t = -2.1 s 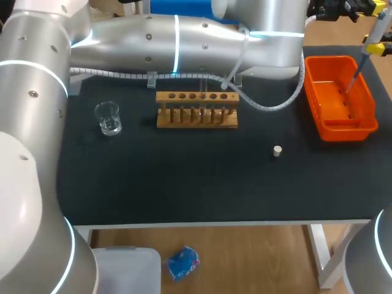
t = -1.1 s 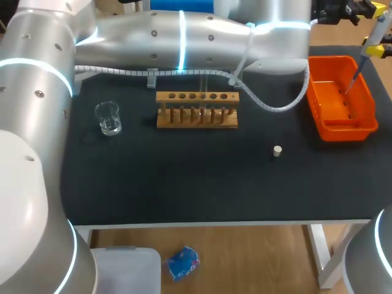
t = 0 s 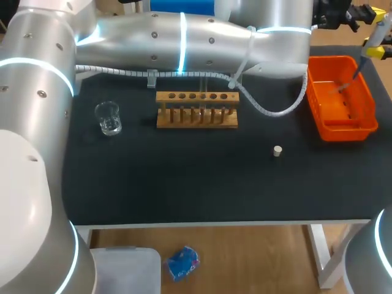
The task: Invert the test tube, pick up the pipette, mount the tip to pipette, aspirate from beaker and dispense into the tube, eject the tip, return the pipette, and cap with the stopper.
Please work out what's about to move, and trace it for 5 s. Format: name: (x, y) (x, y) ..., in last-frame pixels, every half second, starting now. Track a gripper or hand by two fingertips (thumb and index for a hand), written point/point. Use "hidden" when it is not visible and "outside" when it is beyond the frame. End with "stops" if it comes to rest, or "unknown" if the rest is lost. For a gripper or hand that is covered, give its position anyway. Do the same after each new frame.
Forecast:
grey and blue pipette: (374, 39) (375, 37) (375, 36) (374, 35) (373, 35) (372, 35) (352, 37) (335, 38) (328, 41) (304, 50) (266, 74)
clear pipette tip: (340, 88) (330, 111) (328, 116) stops
robot's left gripper: (386, 13)/(386, 14) (385, 13)/(385, 13) outside outside/(376, 7) outside/(371, 13) outside/(364, 14) (310, 9)/(326, 31) (278, 18)/(294, 41) (273, 18)/(288, 41) (250, 32)/(264, 55) (221, 44)/(232, 70)
robot's right gripper: (365, 49)/(362, 43) (365, 49)/(362, 43) (365, 46)/(362, 40) (365, 46)/(362, 40) (365, 46)/(362, 40) (362, 47)/(359, 41) (346, 45)/(343, 39) (319, 52)/(315, 45) (318, 54)/(314, 47) (294, 64)/(290, 57) (254, 87)/(250, 80)

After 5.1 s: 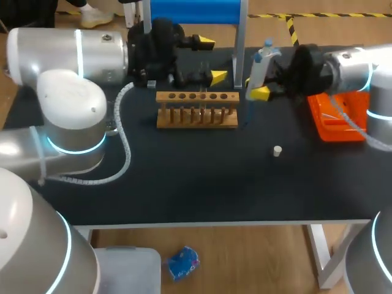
grey and blue pipette: (258, 79) (251, 83) (239, 86) (226, 85) (213, 83) (206, 82) (203, 82) (203, 83) (200, 79) (192, 68) (184, 58)
robot's left gripper: (216, 45)/(226, 72) (204, 48)/(214, 74) (205, 53)/(213, 79) (202, 60)/(211, 84) (203, 63)/(212, 87) (204, 64)/(213, 86) (206, 68)/(212, 82) (206, 71)/(211, 81) (207, 72)/(210, 79) (206, 68)/(209, 75) (190, 49)/(194, 54)
robot's right gripper: (248, 92)/(244, 85) (240, 98)/(236, 91) (230, 100)/(227, 94) (215, 98)/(212, 92) (202, 96)/(198, 89) (196, 96)/(193, 89) (193, 96)/(190, 89) (193, 96)/(190, 90) (193, 98)/(190, 91) (197, 100)/(190, 85) (219, 98)/(210, 75)

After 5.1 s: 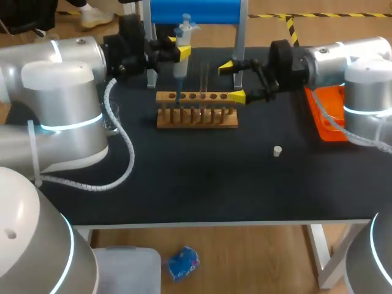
grey and blue pipette: (183, 56) (179, 43) (177, 36) (174, 34) (168, 28) (164, 25) (163, 23) (162, 22) (164, 20) (166, 18) (166, 17)
robot's left gripper: (185, 42)/(190, 47) (175, 22)/(181, 25) (178, 22)/(185, 25) (171, 21)/(178, 23) (167, 15)/(174, 17) (162, 14)/(169, 15) (162, 12)/(170, 13) (159, 11)/(167, 12) stops
robot's right gripper: (225, 96)/(217, 73) (242, 82)/(236, 59) (242, 82)/(236, 59) (243, 67)/(242, 48) (236, 55)/(243, 42) (224, 44)/(234, 32) (209, 38)/(222, 27) (204, 36)/(216, 24) stops

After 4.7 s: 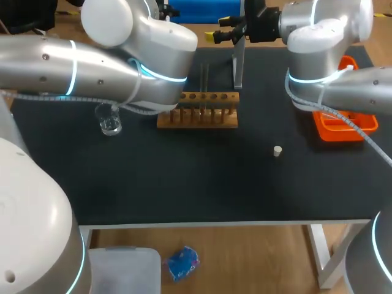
robot's left gripper: (160, 8)/(167, 9) (159, 9)/(167, 9) (160, 10)/(168, 10) (160, 13)/(168, 13) (160, 9)/(168, 10) (159, 7)/(167, 8) (158, 7)/(166, 8) (158, 12)/(166, 13) (159, 14)/(166, 15) (159, 15)/(167, 16) (153, 17)/(173, 18)

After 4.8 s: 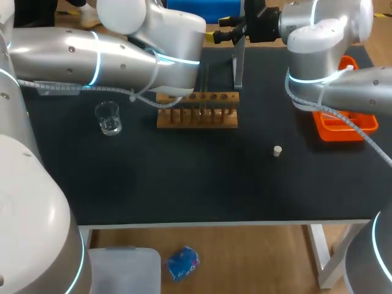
robot's left gripper: (158, 18)/(169, 18) (151, 17)/(178, 18) (157, 20)/(185, 21) (154, 19)/(183, 22) (157, 21)/(185, 30) (169, 32)/(190, 46) (171, 32)/(188, 46) (169, 36)/(180, 54) (178, 43)/(185, 60) (186, 49)/(191, 67) (188, 49)/(193, 67)
robot's right gripper: (204, 36)/(216, 24) (204, 36)/(216, 24) (204, 36)/(216, 24) (204, 36)/(216, 24) (204, 36)/(216, 24) (206, 36)/(217, 22) (217, 39)/(228, 24) (223, 44)/(234, 27) (243, 64)/(253, 45) (267, 89)/(276, 69) (276, 101)/(281, 81)

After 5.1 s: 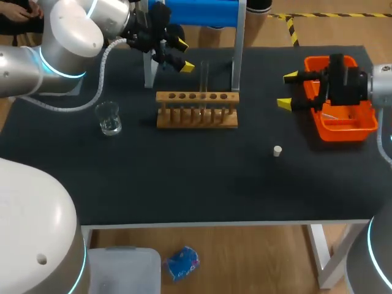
human hand on the left: outside (213, 32)/(210, 40) (201, 31)/(212, 35) (195, 33)/(209, 33) (191, 35)/(204, 31) (187, 38)/(199, 29) (189, 40)/(204, 32) (191, 40)/(207, 33) stops
robot's right gripper: (276, 101)/(281, 81) (276, 112)/(283, 90) (285, 141)/(295, 121) (286, 160)/(297, 141) (287, 160)/(298, 141) (284, 162)/(295, 143) (276, 161)/(287, 145) (272, 157)/(281, 144) (270, 154)/(278, 142) (270, 151)/(275, 143) (269, 150)/(274, 144)

